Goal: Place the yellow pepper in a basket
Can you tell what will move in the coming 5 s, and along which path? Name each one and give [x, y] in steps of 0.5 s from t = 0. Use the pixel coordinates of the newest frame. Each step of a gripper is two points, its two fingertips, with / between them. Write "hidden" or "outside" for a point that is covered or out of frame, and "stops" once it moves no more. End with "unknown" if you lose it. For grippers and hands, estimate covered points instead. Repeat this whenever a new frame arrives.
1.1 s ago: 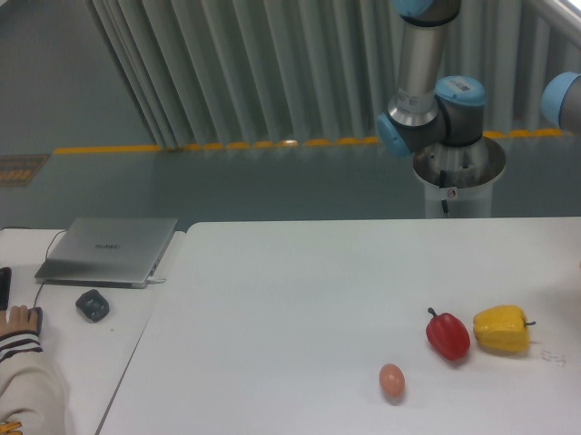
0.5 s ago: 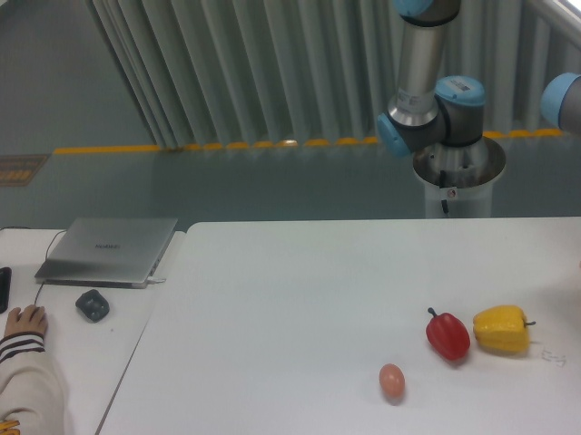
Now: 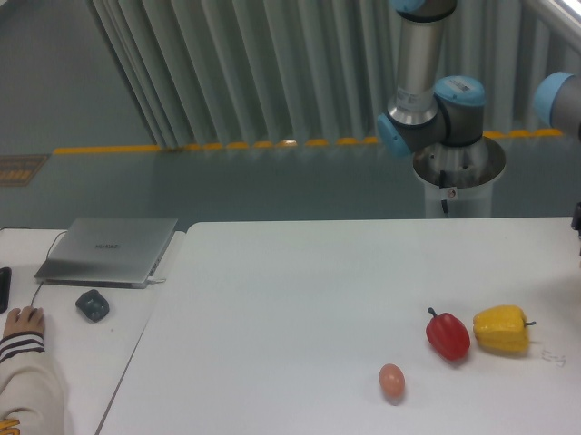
yellow bell pepper: [502, 329] [502, 329] [502, 329] [502, 329] [502, 329] [502, 329] [502, 329] [506, 330] [526, 320] [571, 299] hidden
gripper: outside outside/[555, 253] [555, 295]/[517, 264] [518, 309]/[494, 273] [519, 318]/[498, 281] [520, 333]/[500, 295] [516, 342]/[497, 303] [513, 334]/[507, 322] [526, 321]/[521, 312] outside outside

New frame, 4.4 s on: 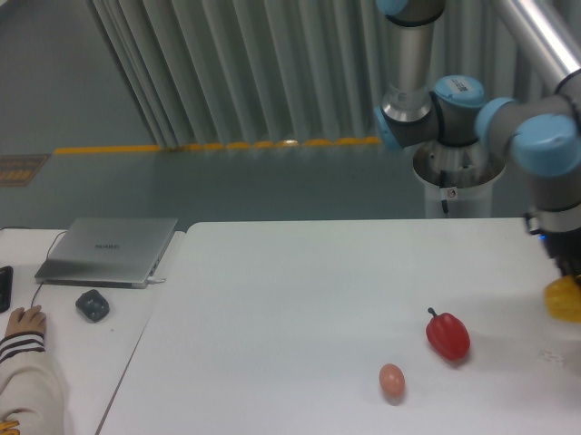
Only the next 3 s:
gripper: outside/[578, 288] outside outside outside outside outside outside

